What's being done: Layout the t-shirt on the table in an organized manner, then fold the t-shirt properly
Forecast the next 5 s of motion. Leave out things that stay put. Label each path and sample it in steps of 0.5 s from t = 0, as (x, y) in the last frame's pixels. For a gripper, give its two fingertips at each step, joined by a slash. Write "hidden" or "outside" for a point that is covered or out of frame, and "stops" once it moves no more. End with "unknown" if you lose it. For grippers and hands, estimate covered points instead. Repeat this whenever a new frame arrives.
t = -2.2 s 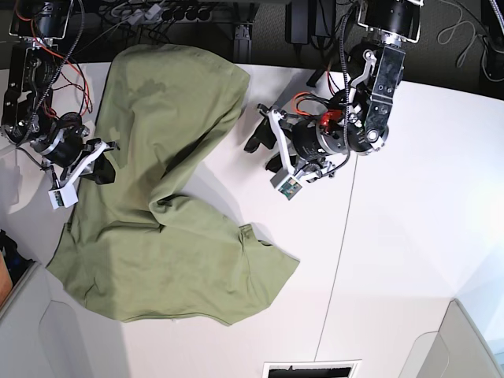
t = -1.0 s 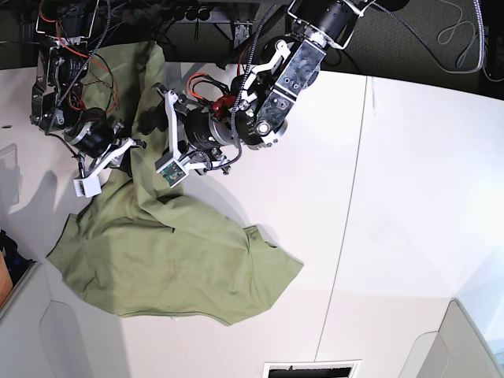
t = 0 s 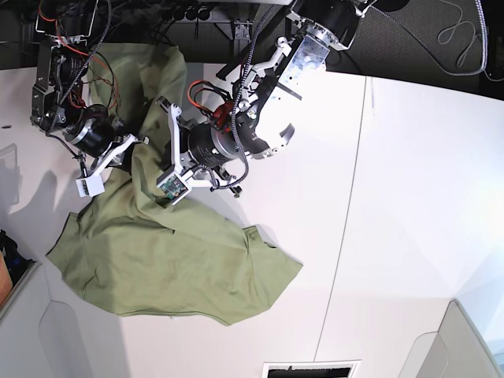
green t-shirt: (155, 203) (169, 195) (180, 197) (176, 193) (173, 191) (173, 191) (178, 192) (189, 191) stops
robot's left gripper: (150, 166)/(149, 165) (208, 189)/(207, 188) (287, 204)/(286, 203) (249, 118)/(240, 105) (316, 184)/(296, 167) (278, 148)/(257, 125) (292, 175)/(291, 174) (328, 177)/(311, 153) (326, 180)/(306, 158) (287, 126)/(276, 111) (276, 116)/(273, 114)
robot's right gripper: (143, 166)/(143, 166) (123, 166)/(123, 166) (108, 166)/(108, 166) (106, 166)/(106, 166) (105, 167)/(105, 167) (105, 167)/(105, 167) (106, 168)/(106, 168) (107, 167)/(106, 167) (106, 167)/(106, 167) (94, 207)/(94, 207) (122, 248)/(122, 248)

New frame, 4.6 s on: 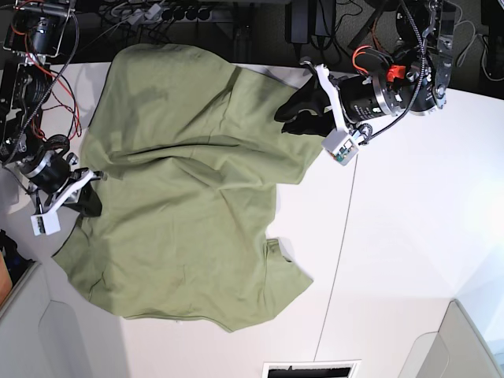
green t-shirt: (190, 188) (190, 188) (191, 178) (209, 179) (217, 184) (221, 190) (229, 187) (224, 182) (220, 178) stops
robot's left gripper: (278, 127)/(268, 115) (277, 117)/(276, 116) (320, 186)/(318, 185) (355, 216)/(353, 215) (327, 163)/(325, 162) (352, 206)/(350, 206) (370, 214)/(369, 213) (380, 220)/(370, 216) (391, 162)/(382, 155) (441, 128)/(426, 121) (436, 111)/(418, 105)
robot's right gripper: (94, 222)/(94, 222) (128, 239)/(128, 240) (107, 194)/(107, 194) (110, 221)/(110, 221) (120, 230)/(119, 230) (113, 207)/(113, 207) (120, 177)/(120, 177) (85, 192)/(85, 192) (37, 144)/(37, 144) (47, 103)/(29, 104) (48, 91)/(30, 92)

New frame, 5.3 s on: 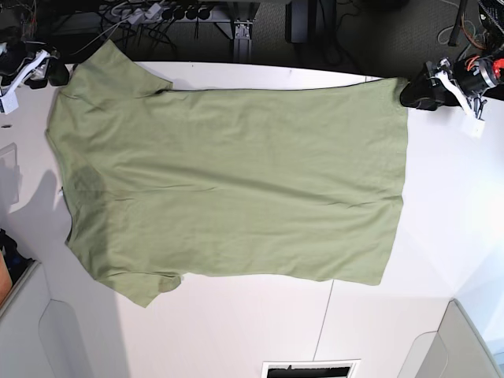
green t-shirt: (220, 178) (220, 177) (221, 178) (223, 182) (224, 184) (224, 185) (224, 185) (226, 189) (234, 195) stops
robot's left gripper: (416, 104)/(397, 98) (391, 94)/(373, 85) (395, 86)/(394, 86) (406, 164)/(405, 164) (411, 174)/(410, 173) (409, 161)/(401, 158) (404, 156)/(396, 153) (405, 157)/(397, 154) (415, 184)/(407, 180) (408, 149)/(399, 144) (399, 106)/(385, 99)
robot's right gripper: (63, 88)/(45, 89) (78, 87)/(62, 87) (65, 106)/(64, 106) (48, 178)/(48, 178) (52, 150)/(52, 150) (63, 86)/(48, 84) (108, 101)/(94, 99) (103, 116)/(102, 116) (74, 170)/(73, 170) (66, 174)/(65, 174) (70, 161)/(69, 161)

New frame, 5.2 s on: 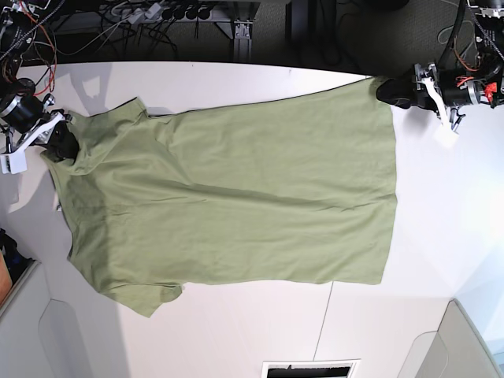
green t-shirt: (231, 195) (226, 210) (221, 225) (220, 233) (222, 234) (220, 234) (220, 234) (220, 234) (222, 222) (223, 204) (218, 163)
robot's left gripper: (389, 100)/(376, 93) (366, 101)/(365, 100) (392, 171)/(391, 170) (377, 216)/(375, 215) (381, 210)/(369, 204) (397, 232)/(382, 226) (419, 196)/(401, 194) (390, 197)/(373, 199) (373, 191)/(372, 191) (385, 156)/(383, 155) (379, 114)/(377, 113)
robot's right gripper: (70, 161)/(69, 161) (70, 162)/(69, 162) (55, 196)/(55, 196) (51, 221)/(51, 221) (71, 223)/(62, 219) (52, 232)/(41, 227) (39, 189)/(24, 179) (63, 194)/(50, 183) (72, 200)/(72, 199) (65, 163)/(65, 163) (60, 119)/(59, 118)

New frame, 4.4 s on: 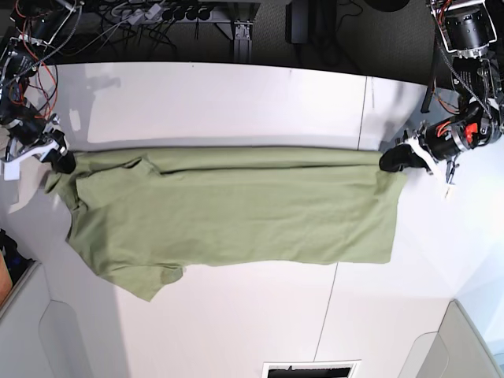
green t-shirt: (224, 213) (219, 172) (217, 153) (216, 151) (215, 150) (215, 150) (215, 150) (215, 150) (214, 147) (206, 123) (201, 109)
robot's left gripper: (384, 171)/(382, 171) (379, 114)/(377, 113) (385, 116)/(372, 110) (423, 130)/(411, 125) (430, 182)/(410, 171) (423, 211)/(405, 207) (399, 212)/(382, 210) (376, 201)/(375, 201) (379, 197)/(378, 196) (395, 147)/(394, 146) (389, 124)/(379, 116)
robot's right gripper: (66, 176)/(66, 176) (60, 123)/(59, 122) (60, 112)/(59, 112) (22, 133)/(13, 132) (27, 209)/(11, 206) (55, 228)/(40, 224) (64, 214)/(50, 209) (83, 213)/(81, 213) (72, 215)/(71, 215) (45, 168)/(44, 168) (55, 137)/(37, 136)

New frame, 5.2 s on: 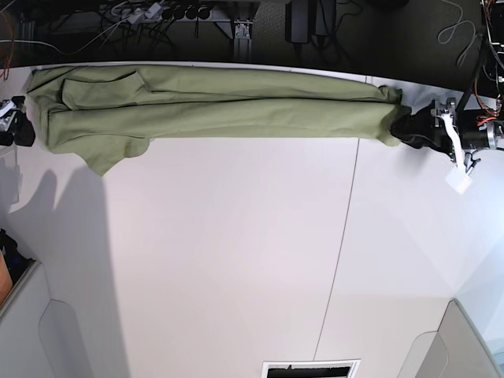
green t-shirt: (201, 108) (201, 111) (200, 127) (204, 148) (205, 152) (205, 152) (205, 152) (205, 152) (207, 151) (212, 150) (216, 148)
robot's left gripper: (404, 143)/(393, 134) (371, 125)/(363, 112) (324, 119)/(314, 111) (327, 155)/(317, 147) (321, 170)/(311, 160) (321, 167)/(311, 157) (321, 168)/(311, 158) (321, 160)/(311, 150) (321, 161)/(311, 151) (322, 163)/(311, 153) (328, 161)/(316, 151)
robot's right gripper: (24, 153)/(6, 151) (32, 129)/(32, 129) (75, 99)/(75, 99) (80, 138)/(79, 138) (48, 178)/(48, 178) (81, 216)/(64, 214) (97, 204)/(96, 204) (66, 229)/(56, 228) (107, 200)/(88, 200) (108, 206)/(108, 206) (92, 159)/(91, 160)

